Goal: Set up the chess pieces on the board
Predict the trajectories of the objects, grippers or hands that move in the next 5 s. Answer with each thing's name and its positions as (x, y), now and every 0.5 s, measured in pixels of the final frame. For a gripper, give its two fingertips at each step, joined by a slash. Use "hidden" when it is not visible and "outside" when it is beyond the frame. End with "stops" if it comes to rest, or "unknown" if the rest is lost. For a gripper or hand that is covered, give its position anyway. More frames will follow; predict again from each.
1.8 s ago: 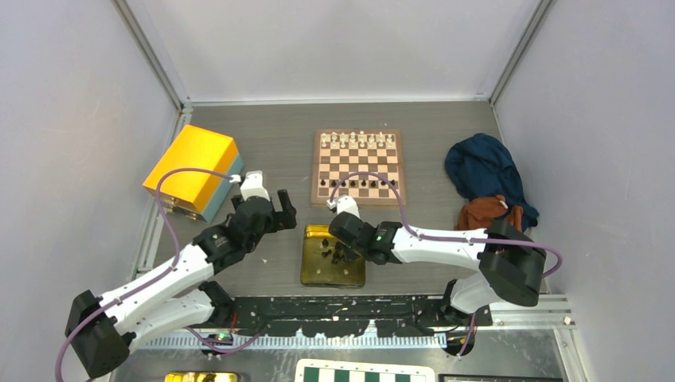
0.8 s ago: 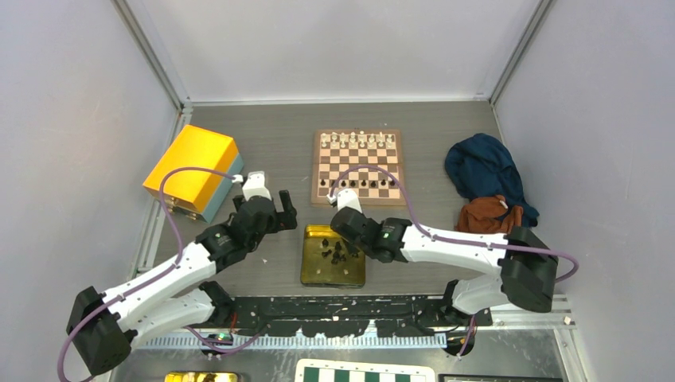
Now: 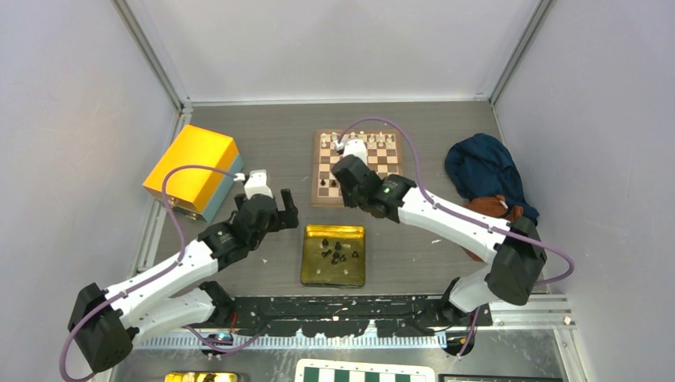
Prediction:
robot's right gripper: (347, 193)/(351, 191) (357, 189)/(361, 188) (363, 185)/(367, 185) (366, 184)/(369, 183) (366, 188)/(370, 188) (365, 189)/(368, 189) (363, 187)/(366, 186) (363, 187)/(366, 186) (362, 188)/(368, 187) (363, 185)/(369, 184) (351, 194)/(358, 192)

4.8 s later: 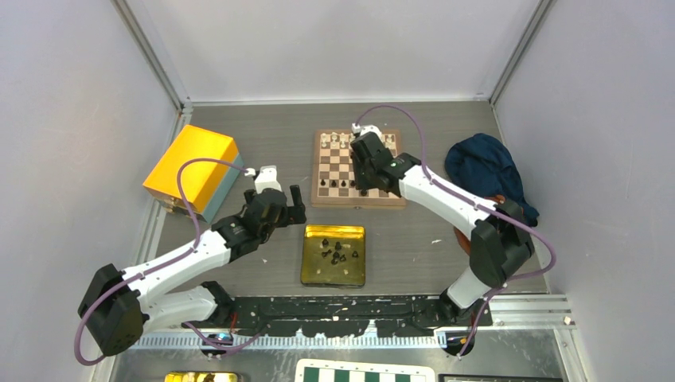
black chess queen: (337, 246) (337, 246) (337, 246) hidden hidden hidden hidden hidden hidden (351, 194) (352, 193)
robot's right gripper: (358, 182)/(365, 181) (345, 221)/(353, 217) (337, 235)/(346, 231) (332, 241)/(342, 236) (334, 244)/(343, 240) (336, 244)/(340, 242) (339, 243)/(342, 242) (336, 230)/(339, 228) (347, 198)/(350, 197) (351, 192)/(354, 191) (352, 190)/(355, 189)

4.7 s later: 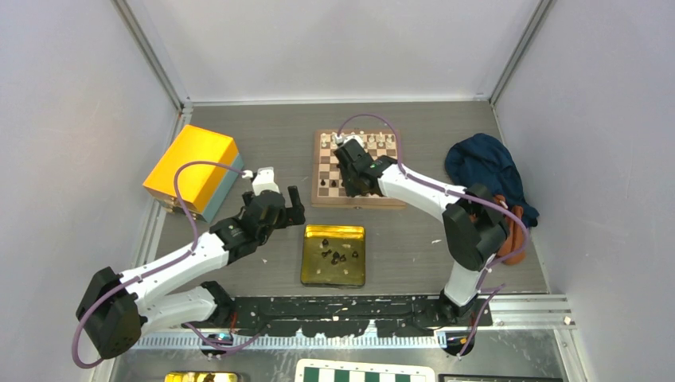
robot's right gripper: (351, 190)/(354, 189) (352, 189)/(355, 188) (352, 188)/(355, 187) (351, 188)/(356, 186) (349, 185)/(355, 183) (346, 177)/(353, 175) (348, 222)/(353, 219) (356, 250)/(361, 247) stops

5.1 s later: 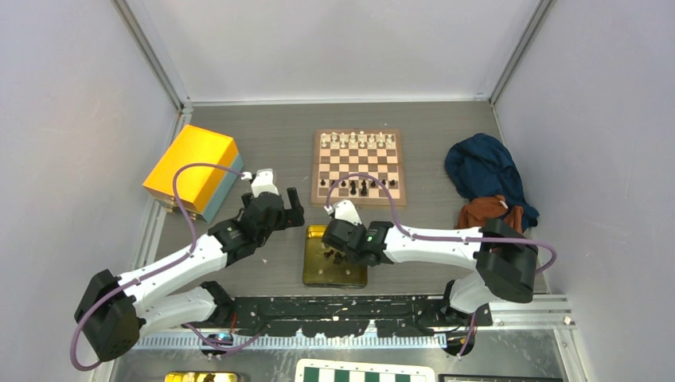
robot's left gripper: (272, 212)/(302, 208) (272, 212)/(301, 208) (271, 212)/(301, 209) (271, 212)/(301, 208) (272, 213)/(302, 211) (284, 221)/(312, 222) (292, 225)/(313, 228) (295, 227)/(313, 230) stops
robot's right gripper: (354, 252)/(360, 248) (355, 254)/(361, 250) (354, 253)/(357, 251) (354, 251)/(357, 250) (350, 230)/(353, 229) (377, 200)/(381, 200) (392, 191)/(395, 191) stops

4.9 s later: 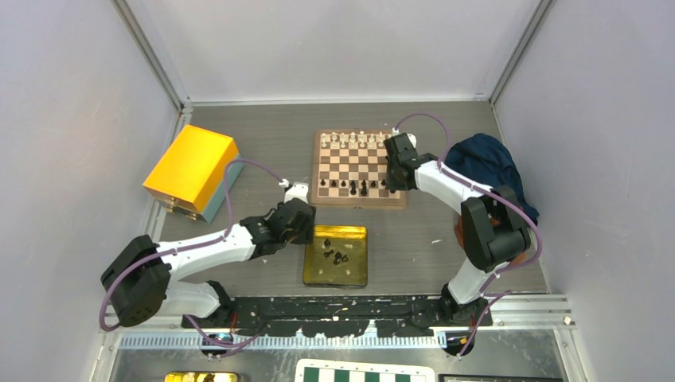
gold tin tray: (335, 256) (335, 256) (335, 256) (335, 255) (333, 254) (325, 250) (318, 246) (313, 242) (313, 238) stops
robot's left gripper: (296, 229)/(312, 231) (301, 228)/(312, 230) (304, 228)/(311, 229) (305, 224)/(309, 225) (305, 224)/(306, 224) (297, 221)/(298, 222) (289, 217)/(289, 217) (285, 214)/(286, 214) (286, 209)/(287, 209) (279, 205)/(295, 209) (274, 199)/(299, 201)
robot's right gripper: (391, 186)/(397, 187) (392, 182)/(398, 183) (395, 174)/(401, 174) (395, 173)/(400, 173) (394, 173)/(399, 173) (395, 172)/(399, 172) (394, 172)/(398, 173) (394, 174)/(398, 174) (394, 174)/(398, 174) (394, 174)/(398, 174) (374, 176)/(380, 175)

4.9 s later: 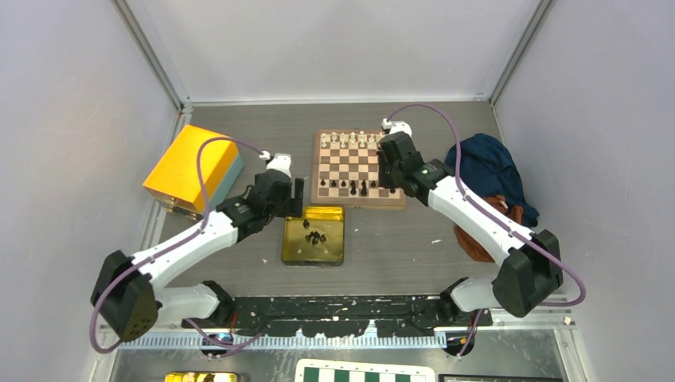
robot's left gripper: (275, 200)/(300, 202) (267, 212)/(297, 211) (250, 225)/(282, 223) (247, 224)/(280, 223) stops
robot's right gripper: (381, 177)/(386, 176) (344, 185)/(351, 183) (316, 218)/(326, 214) (318, 234)/(329, 229) (317, 238)/(327, 234) (319, 237)/(329, 233) stops

